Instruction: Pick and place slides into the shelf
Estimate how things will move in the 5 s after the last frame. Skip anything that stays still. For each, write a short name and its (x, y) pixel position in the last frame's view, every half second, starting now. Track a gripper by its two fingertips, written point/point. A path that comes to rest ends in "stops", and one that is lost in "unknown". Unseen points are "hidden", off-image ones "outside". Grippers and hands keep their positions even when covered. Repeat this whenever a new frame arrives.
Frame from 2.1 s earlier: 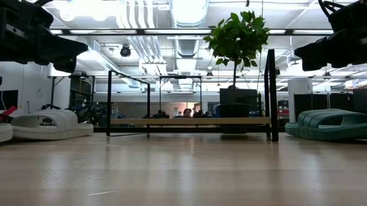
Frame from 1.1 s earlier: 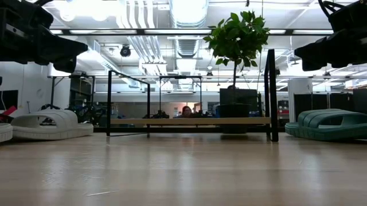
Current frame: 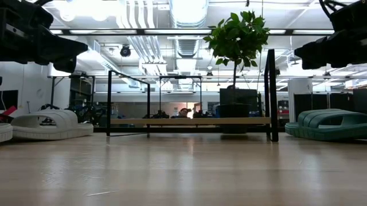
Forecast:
robot's left gripper: (91, 37)/(90, 37) (91, 34)/(91, 34) (92, 31)/(91, 31) outside outside outside outside outside outside stops
robot's right gripper: (295, 52)/(295, 52) (295, 51)/(295, 51) (297, 27)/(297, 27) outside outside outside outside/(308, 11) outside/(362, 45) outside/(366, 74) (363, 100)/(353, 91) (354, 116)/(344, 107)

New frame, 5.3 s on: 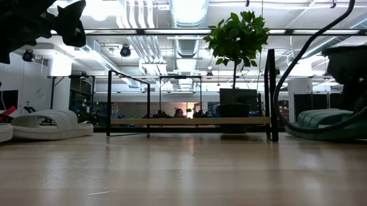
green slide sandal: (331, 125) (331, 125) (331, 126) (334, 113) (328, 80) (318, 60) (307, 54) (296, 47) (220, 22) (216, 21) (215, 21)
robot's left gripper: outside outside outside outside outside outside outside outside (109, 12)/(100, 4) (145, 5)/(139, 4) (180, 7)/(179, 14)
robot's right gripper: (350, 118)/(341, 109) (348, 120)/(342, 112) (350, 119)/(350, 118) (345, 97)/(345, 97) (330, 65)/(329, 65) (341, 30)/(341, 31) (361, 11)/(361, 11) outside outside outside outside

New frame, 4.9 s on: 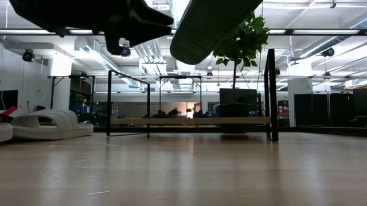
green slide sandal: (215, 21) (216, 21) (216, 21) (198, 21) (181, 21) (175, 20) (177, 18) (178, 17) (190, 20) (197, 24) (199, 28)
robot's left gripper: (178, 8)/(176, 14) (191, 9)/(191, 17) (195, 18)/(196, 22) (180, 24)/(180, 26) (163, 16)/(163, 18) (167, 17)/(167, 19) (168, 14)/(168, 16) (168, 10)/(168, 11) (165, 9)/(167, 12) outside outside
robot's right gripper: outside outside outside outside outside outside outside outside outside (230, 5)/(230, 4) (226, 17)/(226, 16)

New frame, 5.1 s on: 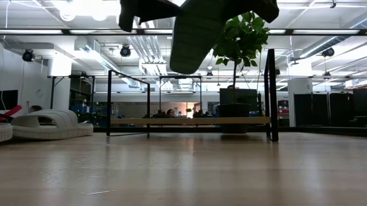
green slide sandal: (199, 29) (193, 32) (191, 21) (181, 33) (171, 45) (166, 32) (170, 18) (182, 11) (186, 11) stops
robot's left gripper: outside outside outside outside (184, 0)/(184, 2) outside outside outside outside outside outside
robot's right gripper: (225, 17)/(225, 15) (221, 16)/(221, 15) (218, 11)/(218, 9) (217, 14)/(218, 11) (222, 6)/(222, 2) outside outside (224, 5)/outside (207, 12)/(205, 3) (199, 14)/(199, 9) (200, 14)/(200, 12)

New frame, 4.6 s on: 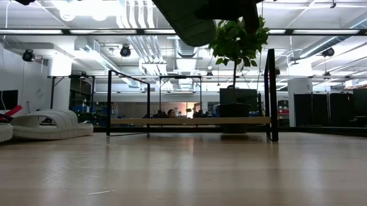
green slide sandal: (186, 12) (186, 12) (177, 16) (176, 18) (175, 19) (174, 21) (172, 21) (159, 33) (151, 63) (146, 80) (142, 97)
robot's left gripper: outside outside outside outside outside outside outside outside (142, 31)/(142, 33) (134, 58)/(134, 60) (137, 79)/(137, 80)
robot's right gripper: (200, 14)/(200, 11) (202, 17)/(202, 15) (204, 27)/(203, 25) (202, 32)/(202, 30) (203, 35)/(203, 32) (203, 35)/(202, 32) (203, 35)/(203, 32) (215, 14)/(220, 9) outside outside outside

